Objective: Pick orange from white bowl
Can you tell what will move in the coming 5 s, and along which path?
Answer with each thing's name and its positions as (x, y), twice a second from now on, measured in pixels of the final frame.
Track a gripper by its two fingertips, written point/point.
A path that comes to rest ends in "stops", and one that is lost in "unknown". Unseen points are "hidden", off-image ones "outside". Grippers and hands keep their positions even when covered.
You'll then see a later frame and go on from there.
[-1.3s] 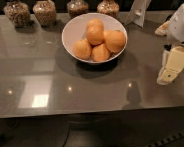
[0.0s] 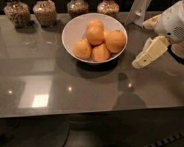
robot gripper: (135, 65)/(144, 25) (132, 64)/(141, 24) (126, 60)/(138, 20) (120, 56)/(135, 15) (113, 51)/(133, 9) (112, 51)/(130, 12) (112, 53)/(129, 17) (110, 53)/(124, 23) (109, 52)/(121, 27) (108, 52)/(119, 30) (108, 51)/(117, 32)

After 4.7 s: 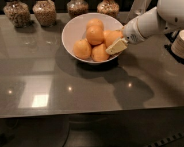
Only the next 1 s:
robot gripper: (108, 51)/(118, 31) (109, 50)/(117, 32) (109, 48)/(119, 29)

